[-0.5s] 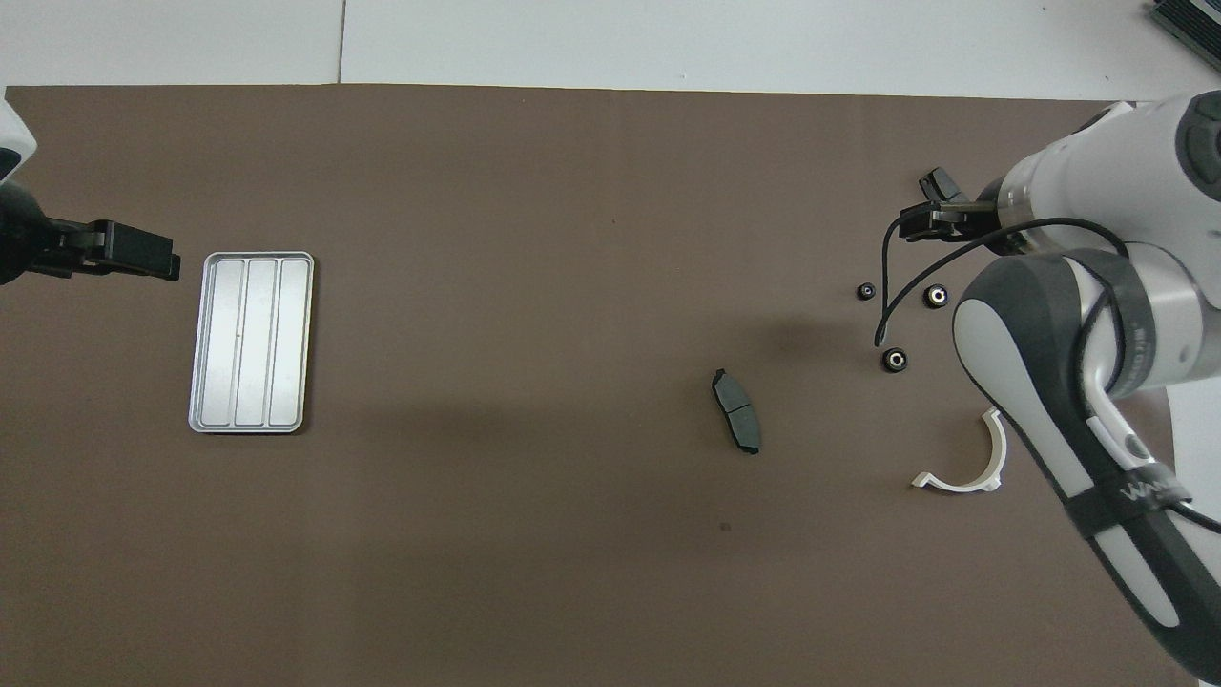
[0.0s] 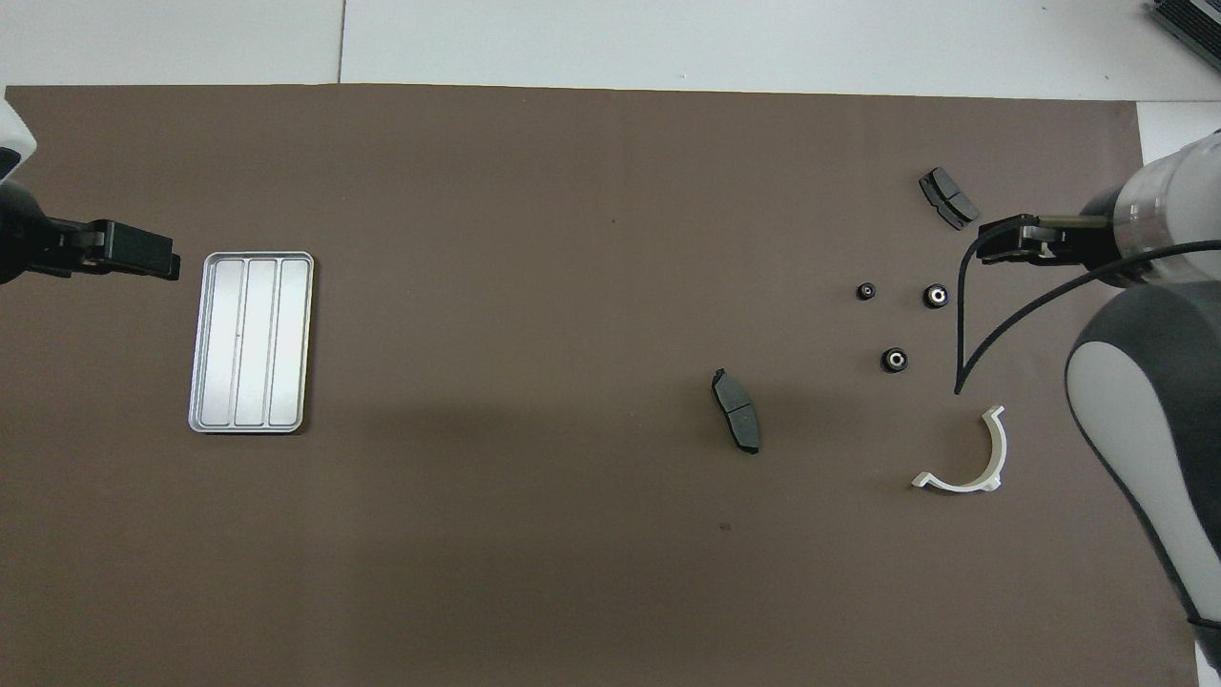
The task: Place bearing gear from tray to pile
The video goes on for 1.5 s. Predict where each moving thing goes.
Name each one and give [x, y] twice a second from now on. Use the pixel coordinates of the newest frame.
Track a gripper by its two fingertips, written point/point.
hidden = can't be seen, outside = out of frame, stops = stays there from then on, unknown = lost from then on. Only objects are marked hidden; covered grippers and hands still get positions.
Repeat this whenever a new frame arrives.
robot's right gripper: [1093, 261]/[992, 253] [1177, 311]/[1070, 289] [1175, 316]/[1068, 297] [1176, 317]/[1068, 299]

